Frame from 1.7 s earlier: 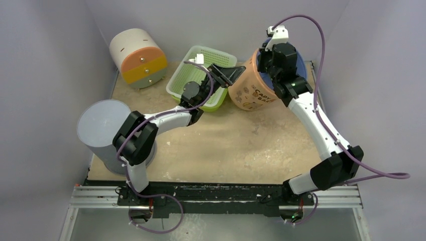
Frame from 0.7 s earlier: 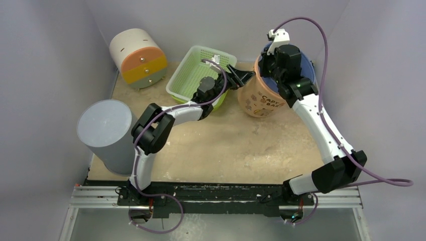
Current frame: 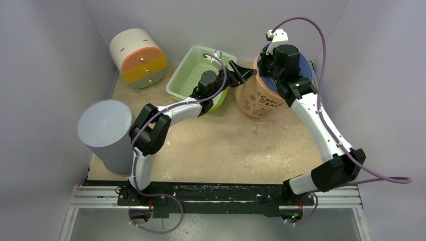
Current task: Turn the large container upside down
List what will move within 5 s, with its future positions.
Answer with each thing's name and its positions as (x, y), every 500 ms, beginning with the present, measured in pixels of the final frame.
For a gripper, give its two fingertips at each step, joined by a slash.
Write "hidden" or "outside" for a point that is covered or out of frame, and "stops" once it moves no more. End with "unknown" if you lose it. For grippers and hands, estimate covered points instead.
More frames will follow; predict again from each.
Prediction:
blue plastic bucket: (278, 78) (281, 80) (280, 84) (280, 68) (277, 58) (270, 44) (247, 34) (233, 33) (235, 31) (279, 29) (263, 74)
orange printed bucket: (268, 86) (272, 88) (272, 92) (269, 76) (266, 66) (259, 52) (233, 46) (215, 54) (203, 59) (199, 59) (198, 59)
robot's left gripper: (248, 75)/(256, 72) (248, 75)/(258, 72) (245, 73)/(256, 70) (236, 103)/(247, 100) (233, 93)/(246, 92) (200, 79)/(216, 77) (184, 80)/(200, 77) (183, 84)/(200, 81) (186, 87)/(202, 85) (183, 88)/(200, 87) (168, 75)/(188, 72)
robot's right gripper: (258, 62)/(259, 62) (259, 62)/(259, 62) (258, 68)/(258, 68) (260, 47)/(261, 47) (265, 39)/(266, 39) (258, 28)/(258, 28) (227, 20)/(227, 19) (216, 34)/(216, 34) (231, 14)/(231, 13) (281, 2)/(281, 2) (252, 66)/(252, 66)

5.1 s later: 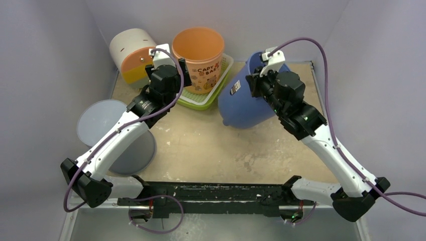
blue plastic bucket: (252, 92) (213, 110) (202, 123) (198, 129) (196, 131) (192, 133) (208, 127) (224, 117) (230, 110) (242, 101) (251, 107)
robot's left gripper: (165, 74)/(185, 71) (161, 69)/(182, 65) (158, 66)/(179, 62) (161, 71)/(182, 68) (162, 72)/(183, 69) (159, 68)/(180, 64) (159, 69)/(180, 66) (159, 69)/(180, 66) (159, 69)/(180, 66) (161, 75)/(181, 72) (162, 76)/(182, 74)
robot's right gripper: (248, 75)/(248, 74) (214, 93)/(214, 93) (214, 103)/(214, 103) (223, 114)/(226, 113) (219, 115)/(220, 115) (213, 118)/(213, 118) (242, 118)/(242, 118) (257, 112)/(257, 112) (265, 109)/(265, 109) (277, 108)/(278, 108) (281, 120)/(281, 121)

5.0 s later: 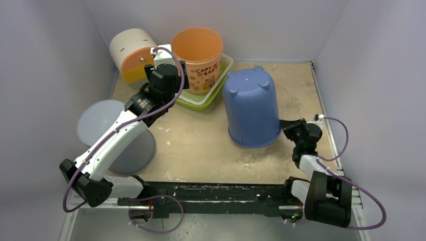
blue plastic bucket: (252, 107) (252, 126) (252, 127) (222, 127) (206, 129) (205, 129) (205, 129) (189, 125) (159, 114) (142, 105) (142, 105)
grey cylindrical bin: (115, 136) (115, 136) (115, 136) (115, 136) (115, 136) (115, 136) (115, 136) (113, 137) (102, 141) (94, 145) (94, 145)
robot's left gripper: (162, 76)/(182, 74) (163, 79)/(183, 76) (165, 78)/(185, 76) (171, 66)/(192, 65) (170, 68)/(191, 67) (174, 67)/(195, 67) (176, 66)/(196, 66) (176, 66)/(197, 66) (172, 65)/(193, 64) (174, 69)/(194, 69) (167, 62)/(189, 61)
robot's right gripper: (281, 121)/(281, 121) (280, 121)/(286, 128) (280, 121)/(286, 128) (244, 116)/(251, 121) (220, 103)/(228, 106) (244, 109)/(260, 111) (237, 132)/(256, 130) (216, 141)/(232, 135) (184, 117)/(199, 110) (167, 116)/(181, 108) (184, 102)/(201, 95)

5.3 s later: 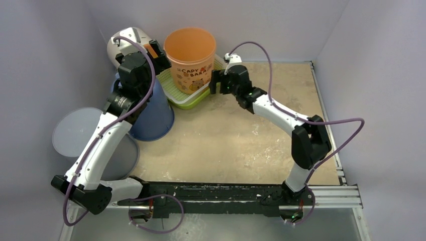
orange printed bucket: (190, 59) (190, 59) (191, 60) (191, 62) (195, 65) (215, 44) (252, 53) (254, 78) (249, 88) stops
robot's left gripper: (143, 58)/(164, 51) (148, 63)/(168, 56) (145, 64)/(165, 57) (143, 67)/(163, 60) (142, 67)/(162, 60) (142, 69)/(162, 61) (145, 69)/(165, 62) (150, 72)/(170, 66) (150, 74)/(170, 69) (151, 74)/(171, 69) (153, 76)/(173, 70)
robot's right gripper: (209, 85)/(225, 83) (206, 43)/(220, 42) (208, 51)/(219, 51) (215, 55)/(217, 55) (224, 61)/(224, 61) (249, 39)/(249, 39) (290, 57)/(290, 57) (285, 79)/(285, 79) (275, 86)/(283, 88) (268, 76)/(281, 75) (228, 91)/(236, 85)

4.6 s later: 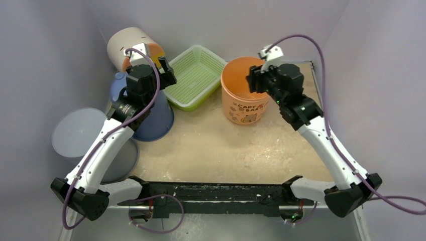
orange printed bucket: (248, 90) (248, 90) (248, 90) (242, 94) (209, 104) (219, 110) (239, 104) (253, 94) (259, 94) (264, 98) (265, 99)
robot's left gripper: (152, 74)/(172, 69) (154, 76)/(173, 71) (153, 78)/(173, 72) (153, 78)/(172, 73) (144, 69)/(165, 63) (144, 69)/(165, 63) (143, 68)/(164, 63) (145, 67)/(166, 61) (146, 67)/(167, 61) (148, 69)/(169, 64) (154, 74)/(174, 70)
robot's right gripper: (247, 76)/(259, 71) (227, 91)/(234, 86) (227, 98)/(232, 94) (226, 94)/(226, 94) (214, 100)/(214, 100) (239, 104)/(239, 104) (264, 99)/(264, 99) (275, 92)/(275, 92) (293, 97)/(292, 99) (292, 105)/(291, 107) (300, 78)/(302, 80)

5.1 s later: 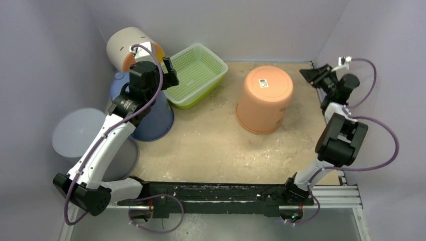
orange printed bucket: (265, 99) (265, 99) (265, 99) (268, 96) (278, 88) (294, 72) (304, 67) stops
robot's left gripper: (155, 75)/(175, 71) (161, 80)/(180, 77) (162, 79)/(182, 76) (162, 80)/(182, 76) (163, 80)/(183, 77) (167, 83)/(186, 80) (187, 84)/(205, 87) (193, 80)/(207, 87) (194, 80)/(207, 87) (199, 85)/(205, 89) (203, 85)/(205, 86)
robot's right gripper: (300, 70)/(303, 72) (259, 58)/(276, 56) (215, 96)/(231, 86) (220, 120)/(236, 113) (244, 118)/(262, 117) (259, 83)/(277, 85) (261, 80)/(280, 80) (254, 79)/(274, 78) (254, 83)/(273, 82) stops

